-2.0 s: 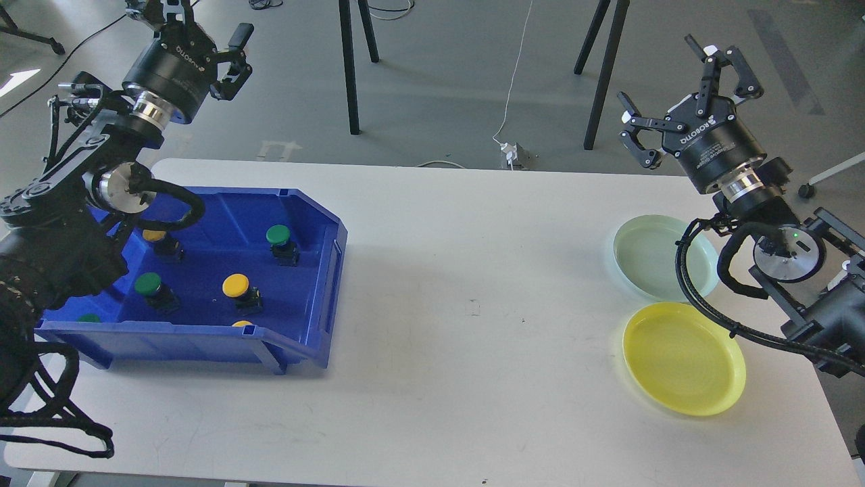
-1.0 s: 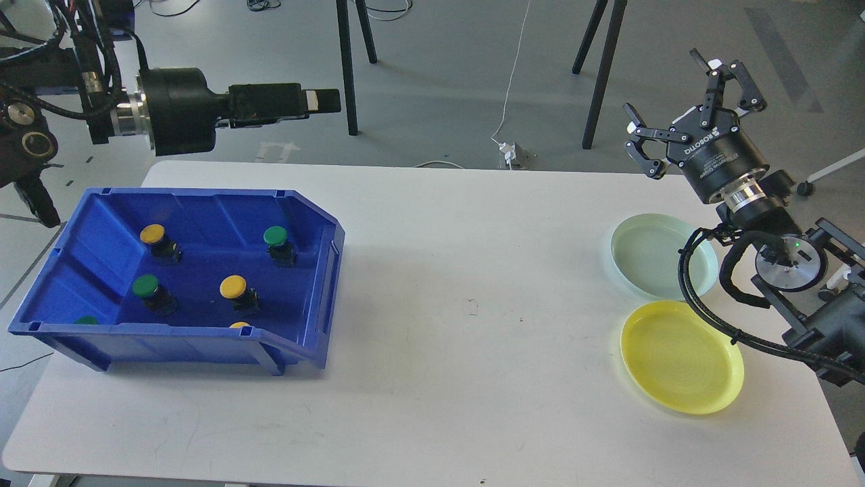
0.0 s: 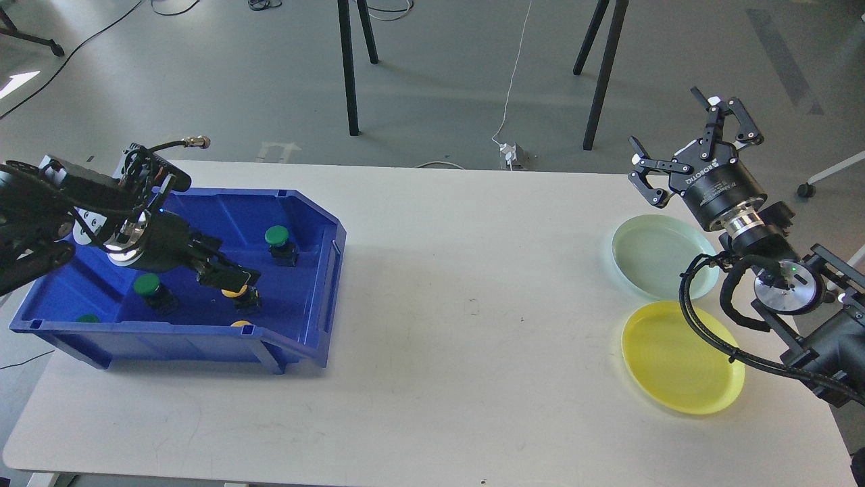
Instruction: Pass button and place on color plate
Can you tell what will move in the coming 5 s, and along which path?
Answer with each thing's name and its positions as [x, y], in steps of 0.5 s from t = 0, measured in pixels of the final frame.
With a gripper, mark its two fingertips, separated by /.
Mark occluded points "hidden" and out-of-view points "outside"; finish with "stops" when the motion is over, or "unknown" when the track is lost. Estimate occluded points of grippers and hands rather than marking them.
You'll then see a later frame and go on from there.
yellow-capped push button: [239, 294] [239, 294] [239, 294] [239, 294] [239, 294] [239, 294] [239, 267] [233, 221] [357, 185] [428, 148] [438, 135]
robot's left gripper: [248, 276]/[211, 249] [248, 288]/[211, 262] [250, 290]/[213, 265] [247, 299]/[211, 276] [244, 296]/[220, 280] [235, 295]/[225, 289] [240, 283]/[235, 280] [204, 216]/[198, 212] [340, 166]/[336, 167] [417, 144]/[416, 151] [417, 140]/[417, 148]
robot's right gripper: [693, 90]/[635, 134] [695, 94]/[638, 138] [695, 104]/[638, 147] [695, 109]/[639, 152] [696, 114]/[640, 156] [699, 118]/[643, 160] [699, 121]/[644, 162] [697, 134]/[643, 175] [645, 122]/[601, 175] [589, 110]/[558, 170] [502, 122]/[497, 165]

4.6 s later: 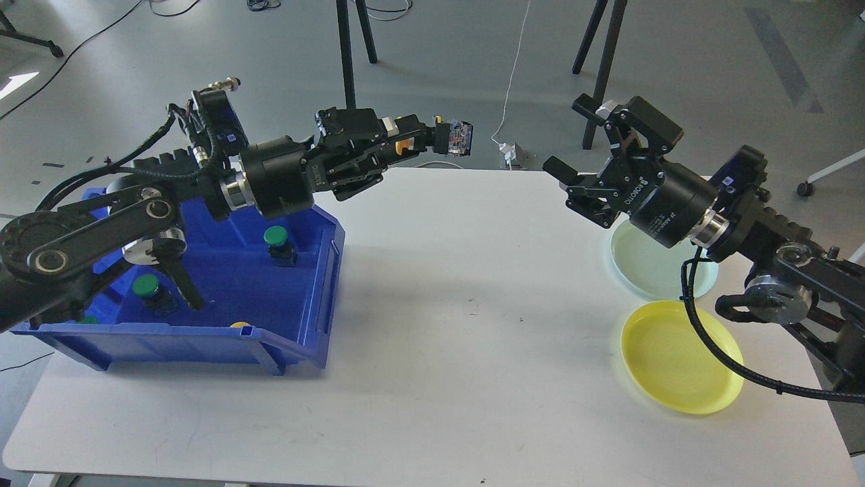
yellow-capped push button: [435, 139] [437, 133] [432, 122] [421, 112] [412, 112] [406, 109] [403, 108] stops
robot's left gripper: [414, 141]/[413, 149] [418, 139]/[417, 148] [414, 130]/[414, 139] [401, 118]/[402, 128] [395, 118]/[396, 128] [387, 113]/[388, 123] [386, 116]/[387, 125] [385, 116]/[387, 126] [385, 116]/[387, 126] [384, 116]/[385, 126] [374, 107]/[381, 148]
robot's right gripper: [577, 104]/[549, 161] [492, 121]/[489, 163] [444, 110]/[443, 153] [440, 94]/[440, 137] [416, 83]/[416, 126] [416, 74]/[416, 116] [418, 75]/[418, 113] [403, 81]/[404, 112] [408, 81]/[409, 108] [406, 85]/[407, 103] [404, 89]/[405, 102]

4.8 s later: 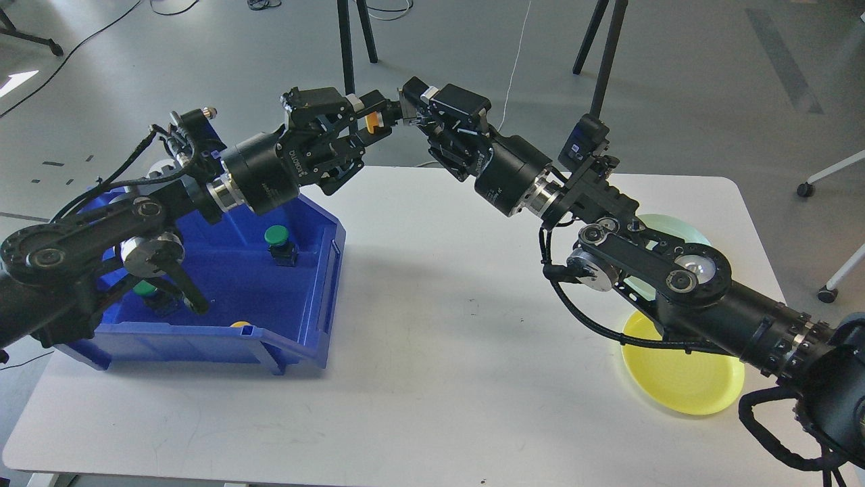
yellow-capped push button: [400, 112] [400, 114] [521, 106] [672, 256] [717, 320] [695, 343] [676, 359] [678, 376] stops
robot's left gripper: [380, 111]/[384, 138] [371, 105]/[379, 149] [368, 102]/[377, 147] [364, 101]/[374, 147] [364, 102]/[374, 148] [362, 101]/[372, 148] [362, 101]/[372, 149] [343, 99]/[353, 149] [177, 159]/[144, 174] [163, 257]/[117, 241] [163, 284]/[117, 269]
robot's right gripper: [406, 88]/[406, 103] [406, 92]/[406, 100] [517, 87]/[516, 94] [690, 239]/[690, 244] [736, 312]/[734, 320] [721, 336]/[709, 363] [732, 334]/[710, 377] [758, 230]/[711, 271] [766, 113]/[703, 159] [756, 137]/[696, 181] [756, 143]/[696, 187]

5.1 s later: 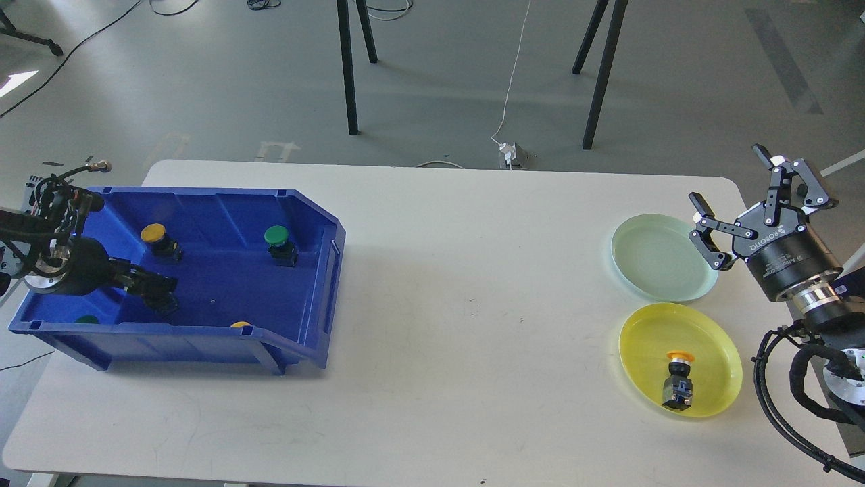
green-capped push button: [154, 294] [154, 294] [154, 294] [155, 294] [157, 294] [165, 288] [178, 269] [205, 223] [361, 135] [401, 165] [400, 165]
robot's left gripper: [165, 285]/[118, 271] [170, 289]/[123, 275] [166, 293]/[120, 279] [167, 294]/[124, 282] [167, 295]/[132, 285] [159, 293]/[146, 289] [161, 261]/[156, 259] [191, 212]/[186, 211] [337, 130]/[334, 133] [382, 161]/[378, 164] [383, 162]/[378, 165]
robot's right gripper: [755, 146]/[696, 189] [755, 154]/[696, 197] [755, 160]/[696, 202] [756, 168]/[697, 210] [757, 177]/[699, 219] [757, 179]/[699, 220] [760, 179]/[701, 220] [759, 179]/[701, 220] [687, 169]/[644, 219] [503, 166]/[488, 224] [440, 159]/[425, 217]

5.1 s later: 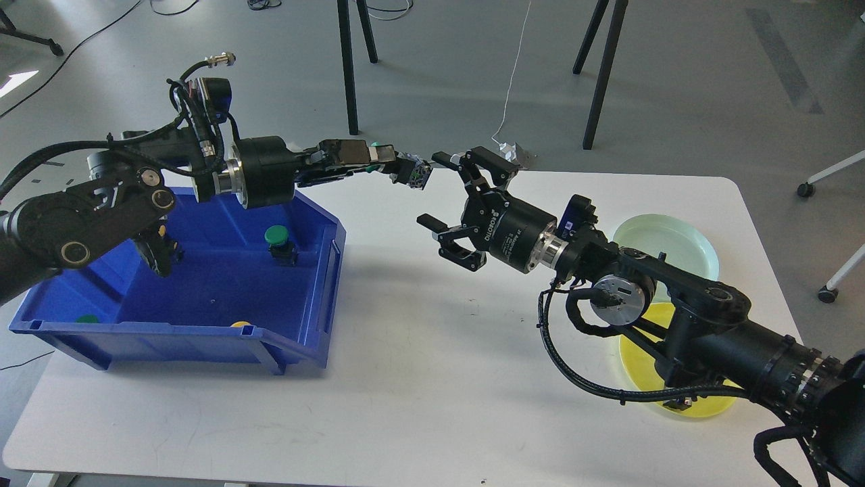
green-capped push button: [400, 165] [396, 164] [395, 163] [394, 160] [398, 157] [491, 154] [683, 174] [730, 232] [708, 242] [686, 251] [668, 241]
robot's left gripper: [383, 162]/[378, 165] [376, 160]/[372, 163] [376, 160]/[372, 163] [376, 159]/[371, 162] [370, 148]/[350, 168] [370, 144]/[351, 165] [370, 143]/[351, 165] [370, 144]/[351, 166] [370, 144]/[351, 166] [370, 144]/[351, 166] [364, 135]/[346, 161]
robot's right gripper: [434, 157]/[420, 215] [420, 145]/[403, 199] [414, 142]/[403, 176] [406, 149]/[402, 162] [404, 150]/[400, 160] [482, 137]/[478, 145] [727, 194]/[722, 200] [753, 231]/[751, 238] [709, 231]/[708, 246] [709, 233]/[708, 256] [691, 210]/[687, 248]

